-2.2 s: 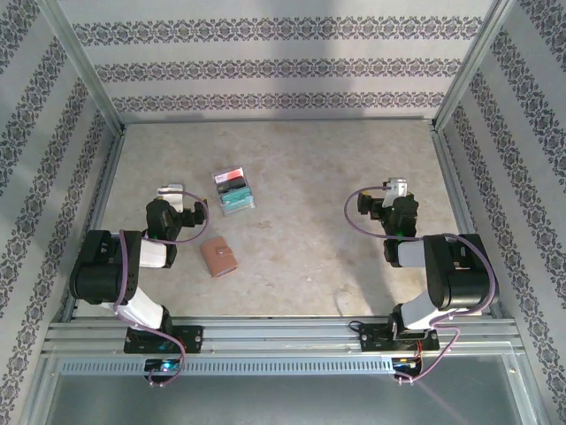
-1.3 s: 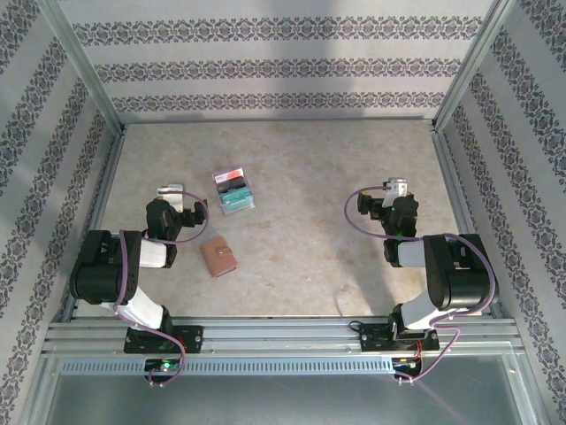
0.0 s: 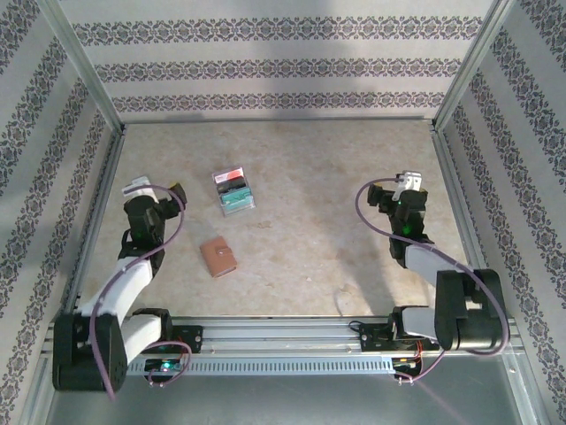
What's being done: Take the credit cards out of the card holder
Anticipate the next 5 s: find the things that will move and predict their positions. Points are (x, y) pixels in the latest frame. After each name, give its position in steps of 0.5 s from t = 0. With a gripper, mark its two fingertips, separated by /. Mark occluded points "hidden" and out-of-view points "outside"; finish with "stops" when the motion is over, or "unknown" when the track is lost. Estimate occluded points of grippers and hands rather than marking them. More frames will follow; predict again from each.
brown leather card holder: (218, 257) (218, 257) (219, 257) (228, 255) (260, 250) (278, 248) (289, 247) (293, 246) (290, 246) (289, 241) (290, 237)
robot's left gripper: (143, 195)/(173, 184) (162, 233)/(182, 219) (194, 256)/(209, 248) (211, 257)/(220, 253) (250, 247)/(256, 246) (278, 241)/(284, 240) (273, 246)/(287, 242) (283, 248)/(289, 246) (286, 244)/(289, 244) (286, 234)/(288, 235) (288, 232)/(290, 232)
robot's right gripper: (380, 182)/(412, 187) (376, 192)/(408, 198) (355, 208)/(386, 213) (347, 211)/(373, 216) (338, 217)/(359, 222) (326, 233)/(341, 236) (311, 244)/(323, 245) (320, 238)/(331, 241) (316, 235)/(331, 240) (305, 217)/(321, 226) (293, 219)/(307, 225)

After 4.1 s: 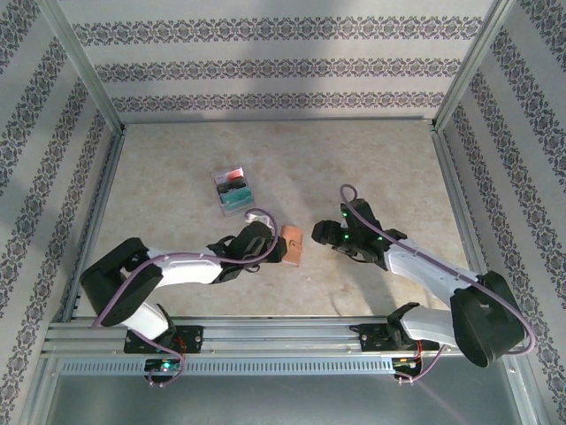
brown leather card holder: (288, 245) (289, 241) (291, 236) (292, 231) (292, 224) (291, 220) (289, 217) (284, 213) (274, 210) (276, 212) (279, 214)
robot's left gripper: (284, 243)/(287, 243) (286, 233)/(288, 234) (288, 232)/(289, 232) (283, 229)/(286, 229) (273, 225)/(287, 225) (272, 224)/(284, 229) (282, 228)/(286, 229) (278, 223)/(280, 224) (269, 219)/(271, 220) (273, 225)/(275, 226) (274, 225)/(276, 226)
robot's right gripper: (316, 231)/(332, 238) (302, 217)/(318, 225) (292, 218)/(305, 224) (297, 218)/(300, 220) (295, 212)/(297, 213) (297, 206)/(298, 206) (295, 205)/(296, 206) (293, 204)/(302, 206) (290, 212)/(302, 213) (283, 213)/(296, 213) (281, 212)/(293, 213)

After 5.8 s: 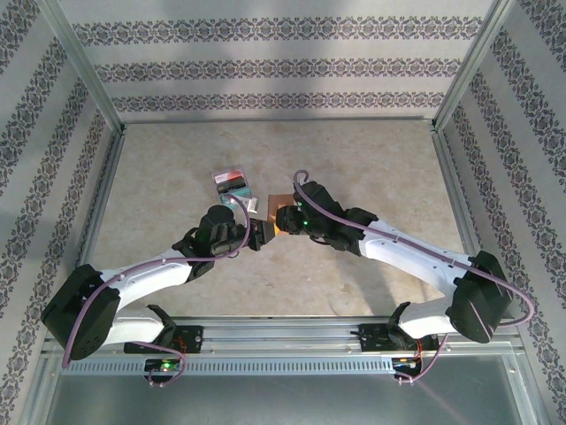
brown leather card holder: (281, 214) (282, 215) (283, 216) (283, 216) (283, 215) (280, 214) (279, 211) (277, 207) stops
robot's left gripper: (276, 224)/(278, 224) (278, 225)/(280, 226) (278, 227)/(280, 227) (279, 226)/(281, 227) (277, 225)/(279, 225) (273, 223)/(275, 224) (270, 214)/(271, 214) (271, 212)/(272, 213) (273, 214)/(273, 215) (273, 211)/(273, 212) (274, 216)/(278, 221)
robot's right gripper: (280, 215)/(290, 216) (280, 215)/(291, 216) (287, 215)/(289, 216) (299, 215)/(299, 215) (310, 211)/(320, 213) (299, 209)/(316, 210) (292, 207)/(302, 207) (290, 205)/(296, 204) (291, 207)/(293, 206) (291, 203)/(291, 203) (294, 207)/(295, 207)

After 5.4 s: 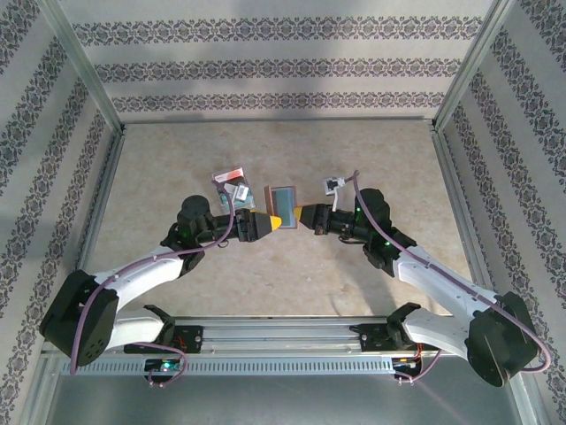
brown leather card holder: (281, 207) (278, 209) (279, 210) (283, 211) (283, 211) (283, 212) (285, 208) (287, 204) (290, 204) (294, 204) (298, 207)
robot's left gripper: (274, 217)/(281, 220) (276, 217)/(284, 218) (279, 222)/(286, 223) (280, 224)/(290, 225) (281, 223)/(286, 224) (286, 226)/(288, 226) (286, 225)/(289, 226) (287, 221)/(295, 224) (291, 222)/(292, 222) (287, 224)/(288, 224) (287, 224)/(290, 227)
robot's right gripper: (295, 209)/(295, 209) (295, 210)/(296, 210) (297, 209)/(297, 209) (301, 211)/(301, 211) (302, 210)/(303, 210) (299, 210)/(300, 210) (301, 208)/(302, 208) (308, 203)/(309, 203) (307, 202)/(308, 202) (297, 206)/(312, 205) (304, 205)/(305, 205)

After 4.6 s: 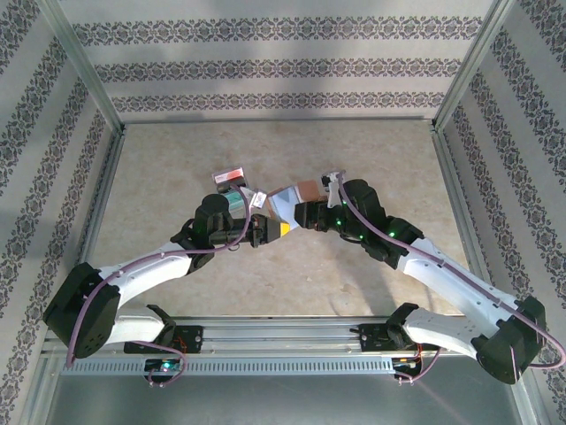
robot's left gripper: (288, 225)/(289, 226) (286, 222)/(289, 225) (285, 219)/(289, 222) (282, 214)/(287, 219) (279, 210)/(282, 213) (279, 211)/(280, 212) (278, 209)/(278, 209) stops
robot's right gripper: (296, 207)/(312, 205) (306, 206)/(307, 206) (302, 206)/(303, 206) (303, 205)/(304, 205) (303, 205)/(304, 205) (302, 204)/(304, 204) (286, 211)/(300, 208) (279, 212)/(299, 206) (279, 212)/(297, 206) (288, 212)/(293, 210) (288, 210)/(293, 209)

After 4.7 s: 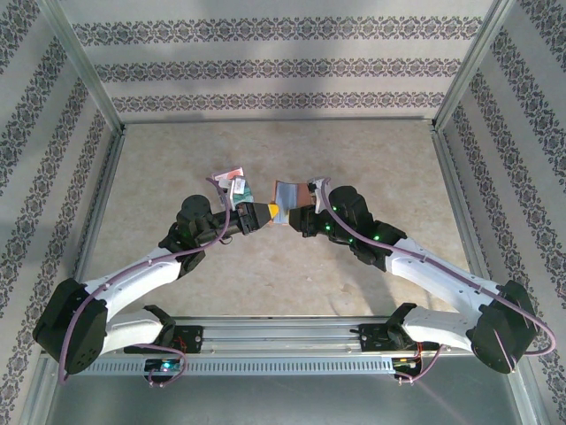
robot's right gripper: (288, 211)/(292, 210) (288, 209)/(299, 207) (286, 206)/(306, 203) (281, 203)/(304, 200) (282, 201)/(307, 201) (307, 199)/(334, 202) (294, 196)/(316, 195) (291, 188)/(313, 186) (277, 194)/(298, 190) (290, 195)/(308, 193) (327, 195)/(345, 196)

